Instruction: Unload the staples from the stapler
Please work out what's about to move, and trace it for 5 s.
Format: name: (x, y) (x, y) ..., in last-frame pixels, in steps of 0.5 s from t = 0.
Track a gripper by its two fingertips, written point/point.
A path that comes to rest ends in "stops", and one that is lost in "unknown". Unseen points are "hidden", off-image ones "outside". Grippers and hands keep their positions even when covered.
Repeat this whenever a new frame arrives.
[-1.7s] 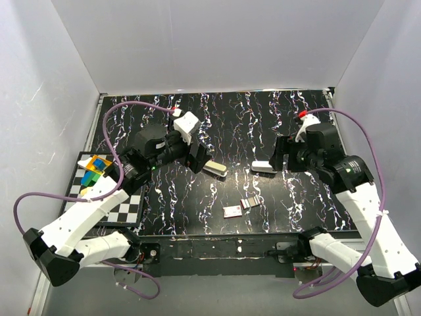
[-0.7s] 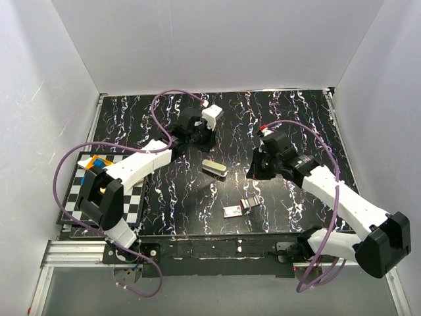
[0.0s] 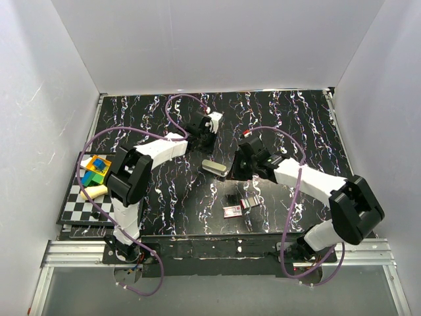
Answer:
robot's left gripper: (212, 150)/(212, 150) (209, 151)/(210, 151) (207, 153)/(208, 154) (204, 162)/(205, 163) (207, 167)/(207, 167) (203, 168)/(205, 168) (201, 150)/(217, 156) (212, 145)/(228, 157) (213, 151)/(227, 164) (214, 154)/(226, 166) (216, 159)/(224, 166)
robot's right gripper: (228, 177)/(228, 177) (223, 178)/(223, 178) (222, 171)/(222, 171) (224, 167)/(224, 167) (226, 165)/(226, 165) (230, 164)/(230, 164) (240, 161)/(256, 162) (248, 175)/(264, 175) (250, 183)/(265, 182) stops

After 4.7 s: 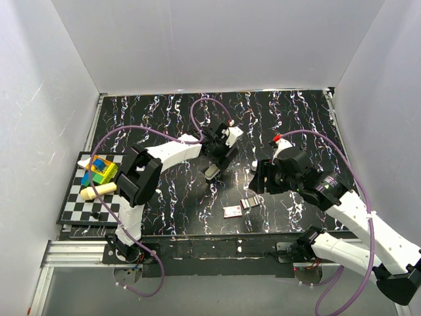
beige stapler: (215, 169) (214, 168) (214, 169) (212, 170) (212, 185) (210, 197) (209, 201) (208, 202) (206, 203) (203, 202) (201, 202)
robot's left gripper: (214, 157)/(226, 167) (218, 161)/(222, 164) (218, 161)/(222, 165) (217, 163)/(220, 167) (219, 179)/(220, 185) (219, 192)/(219, 198) (218, 194)/(217, 201) (217, 195)/(216, 202) (216, 196)/(215, 203) (213, 193)/(213, 200) (213, 194)/(213, 200)
robot's right gripper: (250, 185)/(264, 184) (252, 186)/(264, 185) (253, 188)/(262, 187) (253, 185)/(263, 182) (241, 191)/(247, 184) (229, 198)/(231, 188) (221, 201)/(223, 192) (217, 202)/(218, 196) (217, 201)/(217, 200) stops

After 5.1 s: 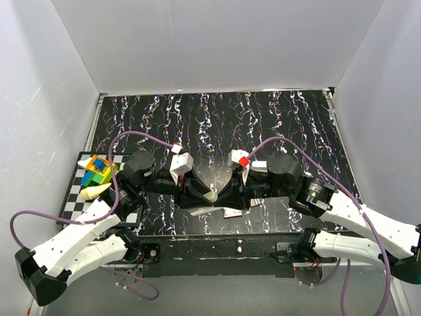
beige stapler: (201, 202) (200, 203) (201, 203) (201, 201) (202, 193) (202, 184) (198, 173) (196, 172) (192, 171) (188, 173) (186, 174)
robot's left gripper: (213, 194)/(213, 200) (211, 195)/(211, 201) (208, 188)/(208, 195) (209, 186)/(209, 193) (210, 181)/(210, 187) (205, 169)/(208, 175) (199, 159)/(203, 163) (196, 157)/(201, 160) (190, 154)/(195, 155) (188, 155)/(193, 156) (186, 154)/(191, 154)
robot's right gripper: (214, 202)/(214, 201) (213, 204)/(213, 202) (219, 220)/(219, 218) (221, 217)/(221, 215) (225, 207)/(226, 206) (230, 187)/(231, 186) (212, 164)/(212, 164) (204, 165)/(204, 165) (195, 171)/(195, 171) (190, 177)/(190, 177) (187, 180)/(187, 180)

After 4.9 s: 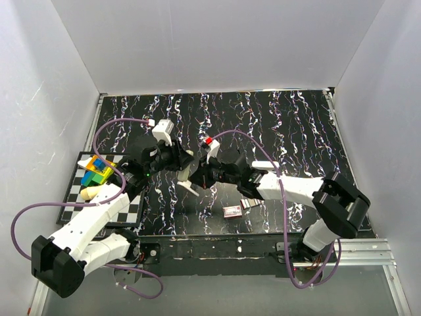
beige stapler: (186, 174) (183, 174) (181, 174) (179, 174) (180, 170) (181, 160) (184, 163) (187, 174) (187, 180) (190, 184) (194, 176)
robot's left gripper: (186, 155)/(192, 156) (185, 152)/(190, 152) (184, 151)/(189, 151) (184, 151)/(189, 151) (186, 146)/(191, 147) (183, 145)/(189, 146) (190, 148)/(194, 151) (197, 161)/(198, 167) (198, 168)/(197, 174) (203, 176)/(202, 183) (204, 171)/(205, 177)
robot's right gripper: (188, 179)/(188, 179) (185, 182)/(185, 182) (182, 182)/(182, 182) (180, 182)/(180, 182) (187, 188)/(187, 188) (201, 181)/(201, 181) (213, 188)/(213, 188) (212, 188)/(212, 188) (202, 186)/(202, 186) (203, 185)/(203, 185) (211, 183)/(211, 183)

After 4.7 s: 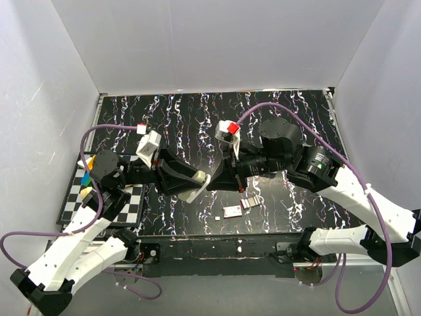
beige stapler: (193, 186) (195, 167) (193, 151) (183, 146) (180, 148) (180, 151) (180, 152) (180, 153) (180, 153) (180, 153) hidden
robot's left gripper: (204, 177)/(203, 183) (204, 162)/(206, 168) (196, 138)/(202, 140) (180, 134)/(186, 134) (177, 142)/(182, 142) (176, 143)/(182, 143) (172, 147)/(186, 146) (172, 135)/(188, 135) (203, 126)/(216, 128) (242, 138)/(243, 138) (258, 147)/(259, 147)
robot's right gripper: (205, 186)/(205, 186) (220, 177)/(220, 177) (248, 167)/(250, 166) (256, 171)/(260, 170) (256, 175)/(261, 174) (255, 177)/(260, 175) (255, 177)/(260, 176) (257, 177)/(266, 175) (273, 175)/(273, 175) (275, 176)/(275, 176) (278, 179)/(278, 179)

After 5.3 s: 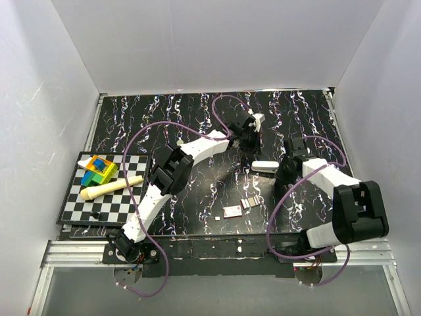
robot's left gripper: (260, 154)/(261, 154) (258, 161)/(258, 161) (252, 168)/(253, 168) (253, 171)/(254, 171) (243, 159)/(252, 162) (253, 146)/(266, 153) (257, 150)/(271, 160) (262, 153)/(276, 165) (262, 153)/(275, 164) (263, 156)/(272, 164) (265, 158)/(270, 162)
robot's right gripper: (278, 181)/(278, 181) (278, 173)/(278, 173) (277, 166)/(277, 166) (275, 162)/(275, 162) (287, 155)/(287, 155) (289, 158)/(297, 162) (287, 165)/(295, 168) (286, 168)/(294, 171) (285, 169)/(292, 172) stops

